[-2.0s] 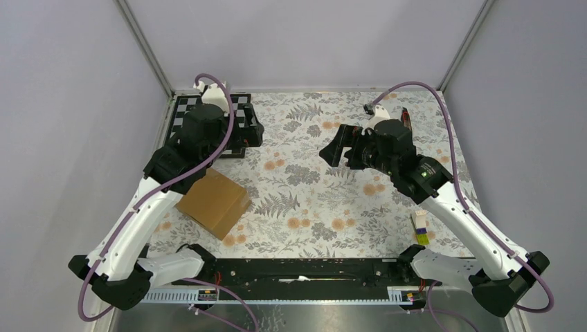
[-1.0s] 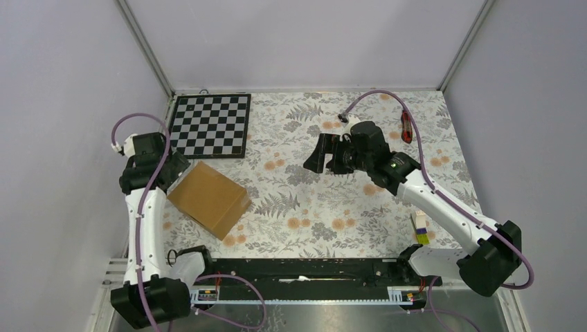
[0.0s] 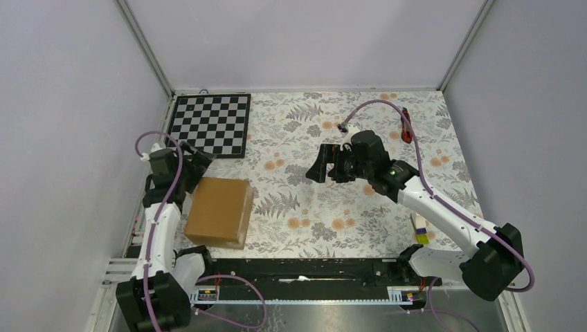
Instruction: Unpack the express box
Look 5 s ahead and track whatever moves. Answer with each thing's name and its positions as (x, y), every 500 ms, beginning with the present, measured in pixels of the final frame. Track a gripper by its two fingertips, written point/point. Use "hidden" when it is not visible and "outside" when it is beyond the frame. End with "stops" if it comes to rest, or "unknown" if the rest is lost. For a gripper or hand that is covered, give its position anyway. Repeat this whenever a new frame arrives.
brown cardboard box: (219, 213) (224, 215) (232, 218) (254, 218) (289, 201) (290, 201) (285, 199) (278, 195) (269, 190) (264, 188) (283, 191)
robot's left gripper: (200, 176)/(213, 156) (213, 179)/(231, 159) (193, 204)/(211, 182) (230, 202)/(248, 181) (267, 186)/(287, 170) (262, 188)/(279, 179) (260, 191)/(267, 188) (252, 190)/(255, 184) (248, 189)/(250, 183) (239, 205)/(244, 196) (258, 204)/(266, 196)
robot's right gripper: (307, 175)/(327, 174) (297, 188)/(318, 186) (272, 217)/(290, 213) (270, 214)/(289, 213) (297, 173)/(318, 177) (307, 171)/(327, 174) (308, 181)/(328, 184) (304, 184)/(324, 187) (302, 185)/(322, 188) (300, 179)/(320, 182) (309, 165)/(332, 169)

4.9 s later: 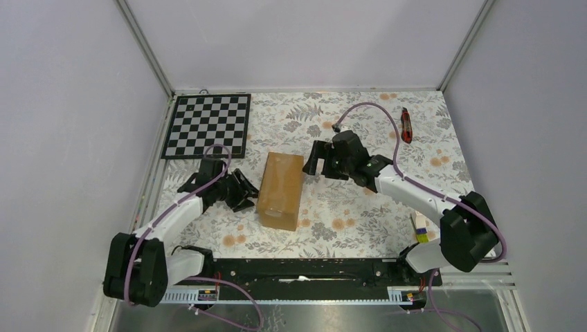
brown cardboard box: (281, 191) (302, 195) stops
red and black utility knife: (406, 126) (406, 126) (406, 126) (406, 126) (403, 127) (403, 132) (395, 130) (367, 127) (321, 133) (292, 154) (291, 154)
robot's left gripper: (254, 203)/(262, 195) (273, 215)/(284, 206) (267, 195)/(285, 189) (258, 189)/(278, 185) (256, 182)/(276, 179) (256, 171)/(276, 168) (261, 166)/(281, 161) (266, 155)/(285, 149) (278, 145)/(294, 137) (280, 143)/(294, 133) (278, 143)/(290, 133)
robot's right gripper: (305, 169)/(327, 172) (349, 136)/(371, 145) (393, 121)/(413, 133) (396, 126)/(416, 133) (398, 131)/(408, 135) (398, 141)/(408, 145) (391, 137)/(402, 141) (367, 131)/(379, 134) (322, 142)/(334, 141) (288, 166)/(299, 161) (290, 164)/(302, 159)

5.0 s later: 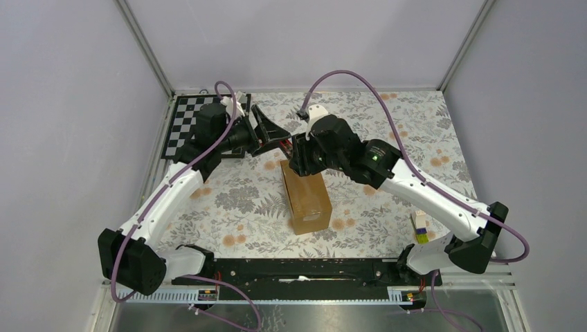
red and black utility knife: (292, 154) (291, 158) (290, 162) (287, 156) (284, 145) (281, 140) (280, 138) (283, 134) (293, 137) (303, 192) (301, 213)
robot's left gripper: (279, 143)/(289, 133) (284, 143)/(286, 139) (284, 146)/(285, 144) (277, 137)/(277, 135) (270, 128)/(270, 125) (267, 123)/(266, 121) (267, 123)/(266, 121) (266, 129)/(265, 118) (240, 131)/(258, 128) (282, 146)/(287, 156) (298, 190)/(292, 206)
robot's right gripper: (291, 164)/(302, 159) (289, 166)/(301, 161) (288, 170)/(300, 165) (279, 163)/(304, 157) (283, 153)/(304, 155) (277, 139)/(287, 146) (278, 140)/(286, 145) (284, 138)/(286, 140) (300, 140)/(305, 139) (318, 194)/(321, 191) (320, 214)/(322, 210)

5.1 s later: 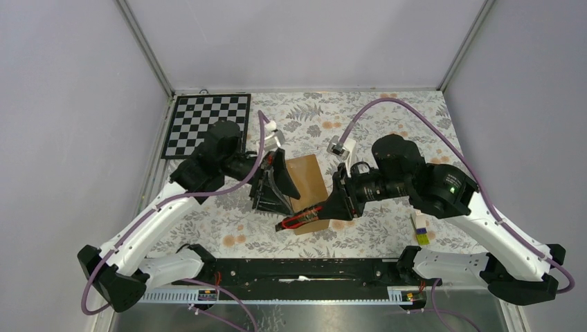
red and black utility knife: (301, 218) (299, 213) (299, 212) (305, 204) (307, 200) hidden hidden hidden hidden hidden (314, 166)
robot's left gripper: (301, 197)/(295, 212) (298, 214)/(296, 219) (301, 213)/(300, 216) (310, 201)/(309, 204) (311, 199)/(310, 202) (297, 166)/(303, 173) (266, 166)/(276, 167) (271, 203)/(278, 202) (296, 218)/(304, 218) (288, 198)/(299, 198) (285, 173)/(295, 170)
robot's right gripper: (318, 214)/(320, 210) (313, 208)/(315, 205) (303, 205)/(317, 187) (300, 195)/(310, 185) (305, 187)/(308, 183) (326, 170)/(331, 168) (341, 144)/(349, 143) (320, 142)/(326, 140) (300, 151)/(305, 148) (295, 157)/(300, 154) (306, 158)/(311, 155)

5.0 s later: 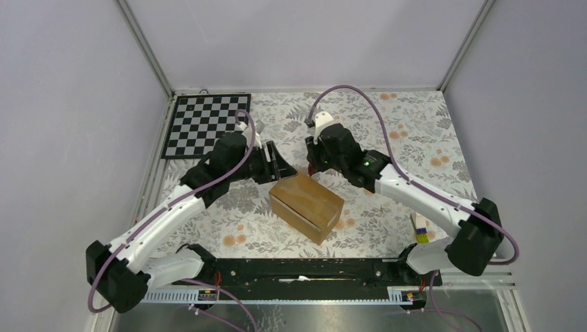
red and black utility knife: (314, 166) (324, 171) (335, 176) (338, 181) (308, 186) (295, 193) (293, 194) (294, 195) (294, 196) (295, 198) (301, 204)
robot's left gripper: (286, 174)/(297, 172) (301, 176)/(310, 173) (302, 179)/(311, 175) (302, 178)/(311, 174) (290, 170)/(297, 164) (286, 180)/(292, 173) (285, 185)/(291, 178) stops
robot's right gripper: (308, 158)/(313, 155) (327, 175)/(332, 172) (330, 183)/(336, 180) (336, 167)/(342, 165) (303, 171)/(308, 167) (282, 184)/(287, 179) (284, 185)/(289, 180) (283, 187)/(288, 182) (284, 188)/(288, 184) (286, 191)/(291, 187) (291, 196)/(296, 191)

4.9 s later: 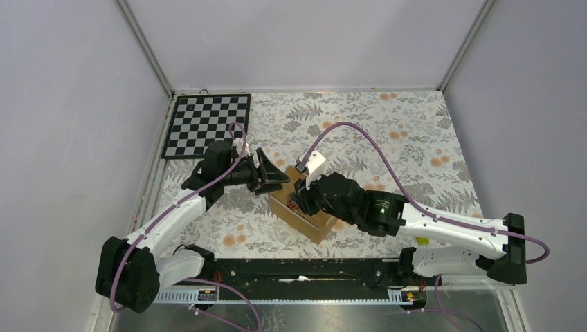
brown cardboard box: (304, 205) (303, 204) (303, 204) (303, 204) (303, 203) (304, 203) (306, 203) (314, 203) (322, 204) (315, 201) (315, 201)
red and black utility knife: (300, 204) (307, 208) (314, 212) (319, 214) (324, 216) (328, 216) (332, 213) (338, 203) (344, 193) (341, 210) (341, 213)
robot's left gripper: (281, 186)/(289, 178) (282, 185)/(290, 178) (282, 184)/(290, 177) (282, 184)/(290, 177) (282, 184)/(290, 177) (282, 184)/(290, 176) (282, 184)/(291, 176) (282, 184)/(291, 176) (279, 171)/(290, 164) (285, 168)/(296, 162) (288, 154)/(301, 149)
robot's right gripper: (290, 195)/(295, 190) (297, 199)/(302, 194) (303, 203)/(308, 198) (307, 206)/(312, 201) (312, 209)/(317, 204) (317, 209)/(322, 204) (321, 209)/(326, 204) (325, 209)/(329, 204) (337, 184)/(343, 180) (333, 201)/(339, 197) (333, 203)/(339, 198)

